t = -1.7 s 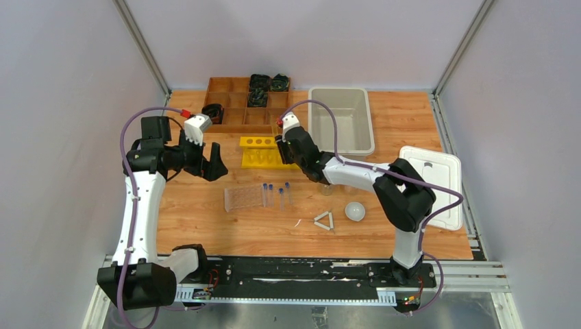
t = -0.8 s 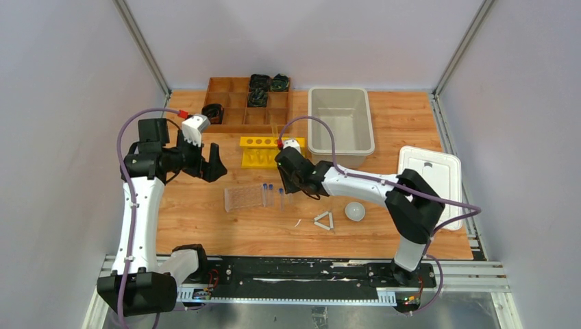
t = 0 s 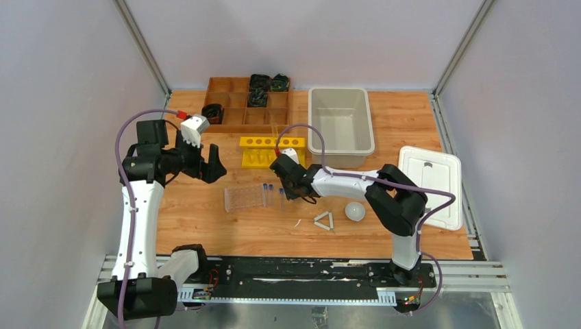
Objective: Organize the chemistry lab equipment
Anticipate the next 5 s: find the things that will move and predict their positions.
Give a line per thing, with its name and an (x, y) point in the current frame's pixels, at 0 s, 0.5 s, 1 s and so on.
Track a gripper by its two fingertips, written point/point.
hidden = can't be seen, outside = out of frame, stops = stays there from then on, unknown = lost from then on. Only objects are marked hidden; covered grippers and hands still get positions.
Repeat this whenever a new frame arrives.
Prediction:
blue-capped test tube: (289, 194) (255, 172) (231, 157) (226, 156) (227, 161) (228, 161) (239, 167) (240, 178) (228, 186) stops
robot's left gripper: (205, 160)/(226, 170) (211, 161)/(231, 173) (223, 163)/(236, 174) (230, 168)/(233, 171) (227, 171)/(229, 173) (226, 171)/(228, 173) (212, 164)/(231, 177) (187, 164)/(211, 167) (181, 165)/(206, 166) stops
robot's right gripper: (291, 192)/(291, 192) (263, 157)/(263, 157) (226, 158)/(226, 158) (222, 156)/(225, 155) (221, 142)/(230, 140) (222, 153)/(225, 152) (234, 152)/(234, 152) (236, 175)/(237, 175) (226, 184)/(226, 184) stops

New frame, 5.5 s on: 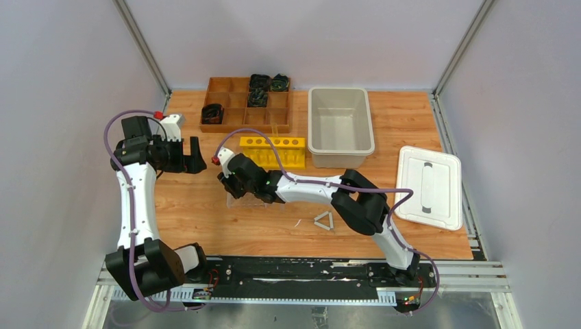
blue-capped test tube: (281, 199) (281, 199) (281, 199) (283, 199) (289, 197) (246, 151) (225, 156) (217, 154) (215, 157) (216, 160) (219, 162)
robot's left gripper: (182, 164)/(206, 165) (182, 163)/(207, 165) (184, 163)/(208, 165) (185, 164)/(209, 166) (192, 163)/(214, 167) (209, 162)/(224, 171) (219, 165)/(226, 170) (222, 166)/(224, 168) (219, 168)/(221, 170) stops
robot's right gripper: (226, 189)/(230, 184) (231, 183)/(241, 173) (276, 195)/(284, 191) (281, 195)/(289, 192) (286, 191)/(286, 191) (246, 144)/(246, 144) (220, 146)/(220, 146) (214, 146)/(214, 146) (209, 138)/(223, 135) (210, 151)/(222, 147) (213, 156)/(216, 155)

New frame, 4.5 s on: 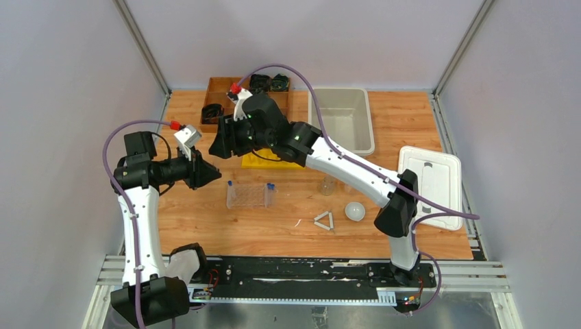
blue-capped test tube: (216, 160) (219, 162) (243, 173) (236, 191) (231, 198) (230, 198) (230, 199) (230, 200) (231, 202) hidden (233, 203)
robot's left gripper: (219, 171)/(221, 173) (219, 171)/(221, 173) (207, 161)/(224, 172) (188, 158)/(211, 159) stops
robot's right gripper: (210, 151)/(222, 147) (213, 156)/(216, 155) (234, 165)/(235, 164) (238, 187)/(239, 186) (230, 193)/(231, 192) (226, 192)/(227, 191) (226, 193)/(227, 192) (225, 192)/(226, 191) (230, 199)/(231, 198) (229, 202)/(235, 195) (245, 179)/(258, 171)

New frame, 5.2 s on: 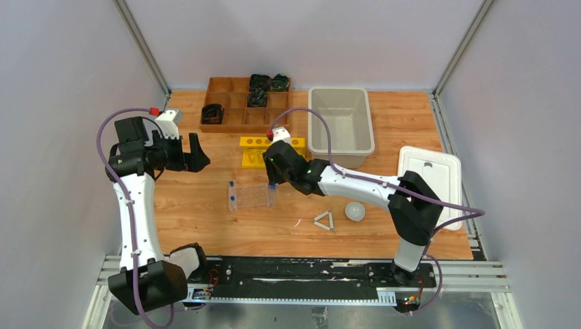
blue-capped test tube: (274, 195) (274, 195) (273, 195) (273, 195) (276, 192) (265, 176) (238, 151) (228, 155) (226, 157) (227, 160) (230, 161)
robot's left gripper: (185, 157)/(209, 159) (186, 157)/(210, 159) (186, 157)/(210, 159) (187, 156)/(211, 159) (190, 158)/(212, 161) (205, 159)/(222, 165) (226, 163)/(235, 171) (229, 164)/(234, 168) stops
robot's right gripper: (268, 173)/(277, 170) (276, 190)/(283, 187) (278, 189)/(283, 187) (272, 190)/(278, 188) (276, 191)/(278, 190) (268, 156)/(268, 156) (234, 148)/(234, 148) (225, 150)/(225, 150) (218, 153)/(225, 151) (217, 143)/(224, 142) (223, 152)/(223, 152)

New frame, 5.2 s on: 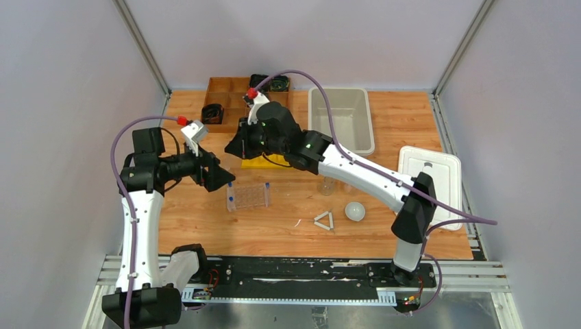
blue-capped test tube: (232, 161) (249, 168) (244, 179) (241, 187) (240, 187) (241, 187) stops
robot's left gripper: (220, 161)/(235, 176) (206, 152)/(227, 160) (198, 153)/(221, 157) stops
robot's right gripper: (229, 148)/(229, 148) (254, 158)/(254, 157) (240, 178)/(240, 178) (238, 183)/(238, 183) (237, 184)/(237, 184) (239, 183)/(239, 183) (242, 186)/(243, 185) (240, 182)/(253, 173) (268, 173)/(275, 171) (275, 186)/(283, 184) (274, 186)/(279, 184)

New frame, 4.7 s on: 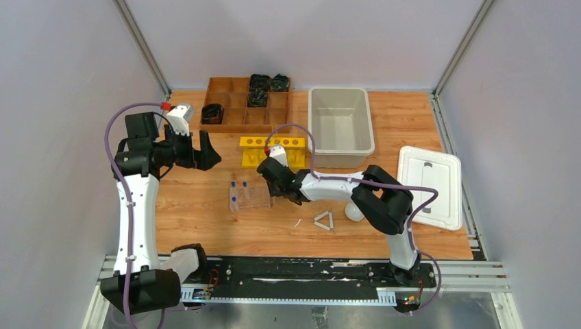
blue-capped test tube: (274, 194) (280, 191) (262, 169) (239, 155) (229, 156) (227, 159) (230, 164) (237, 169) (263, 186) (255, 190) (255, 193)
robot's left gripper: (198, 152)/(221, 157) (199, 152)/(221, 157) (213, 156)/(230, 164) (227, 163)/(234, 168) (230, 166)/(232, 168) (227, 167)/(229, 168) (227, 168)/(228, 170) (216, 161)/(233, 174) (205, 158)/(226, 163) stops
robot's right gripper: (273, 187)/(281, 184) (278, 183)/(278, 183) (261, 145)/(261, 145) (227, 147)/(227, 147) (222, 146)/(223, 146) (220, 148)/(231, 145) (219, 152)/(224, 150) (232, 156)/(233, 156) (261, 176)/(261, 176) (251, 183)/(251, 183) (253, 185)/(253, 185)

